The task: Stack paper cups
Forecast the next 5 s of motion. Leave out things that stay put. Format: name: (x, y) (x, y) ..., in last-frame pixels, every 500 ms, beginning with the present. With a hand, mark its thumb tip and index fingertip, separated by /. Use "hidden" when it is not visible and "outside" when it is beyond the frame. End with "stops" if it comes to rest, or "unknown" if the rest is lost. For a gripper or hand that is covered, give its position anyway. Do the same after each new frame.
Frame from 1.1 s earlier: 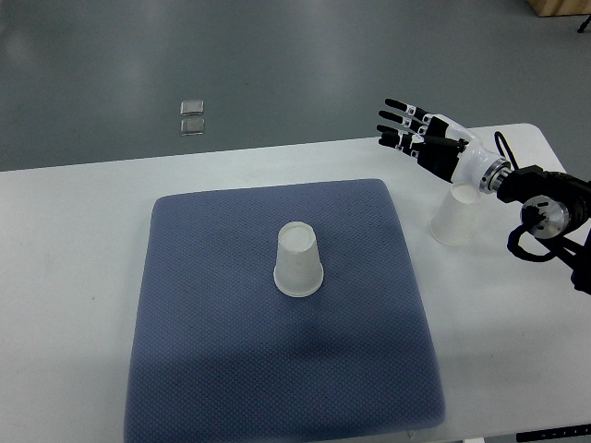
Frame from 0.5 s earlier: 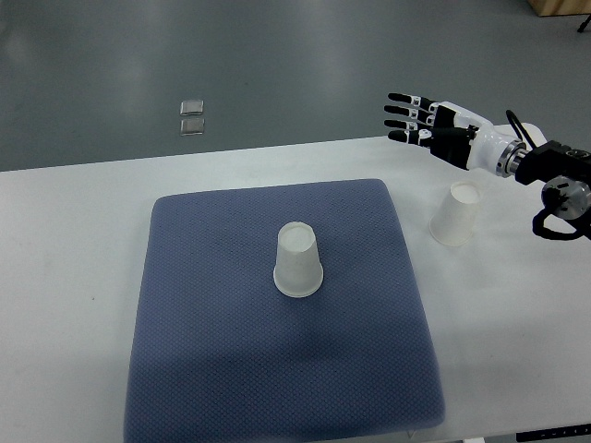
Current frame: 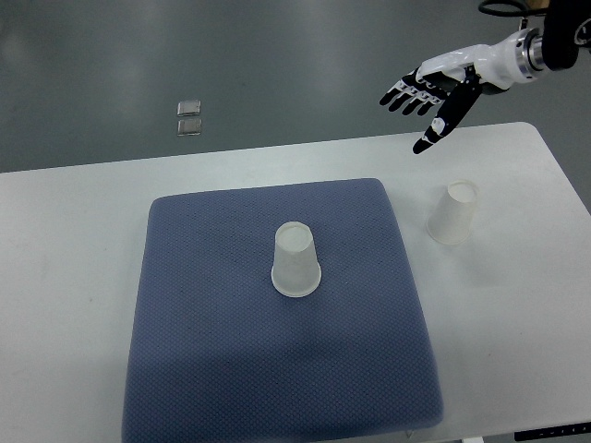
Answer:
white paper cup: (454, 214) (454, 214) (454, 214) (454, 214) (454, 214) (454, 214) (454, 214) (454, 213) (448, 186) (419, 98) (353, 123)
black and white robot hand: (416, 150)/(381, 102) (449, 148)/(400, 102) (475, 153)/(419, 108) (468, 183)/(434, 136) (472, 208)/(442, 162) (470, 216)/(442, 172) (463, 219)/(439, 181) (462, 215)/(441, 187) (454, 180)/(437, 162) (429, 89)/(402, 70) (362, 114)/(331, 95)

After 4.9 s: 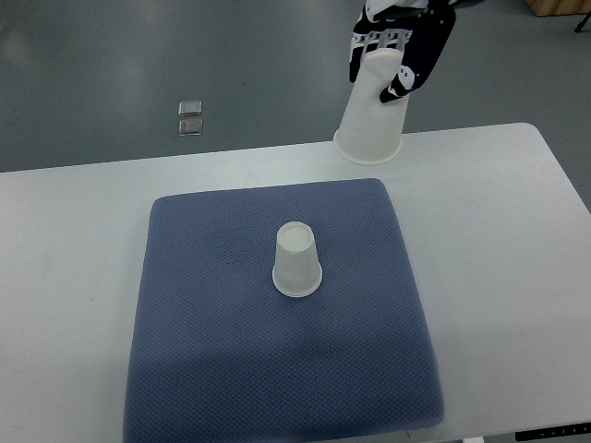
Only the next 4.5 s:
white paper cup: (373, 109) (293, 171) (291, 200) (294, 210) (296, 217) (297, 235) (297, 256) stops
black and white robot hand: (383, 100)/(352, 80) (298, 164)/(270, 145) (295, 194)/(268, 176) (297, 205)/(271, 187) (301, 213)/(276, 195) (307, 222)/(275, 196) (307, 185)/(276, 145) (309, 100)/(301, 53) (350, 88)/(363, 53) (365, 113)/(375, 82)

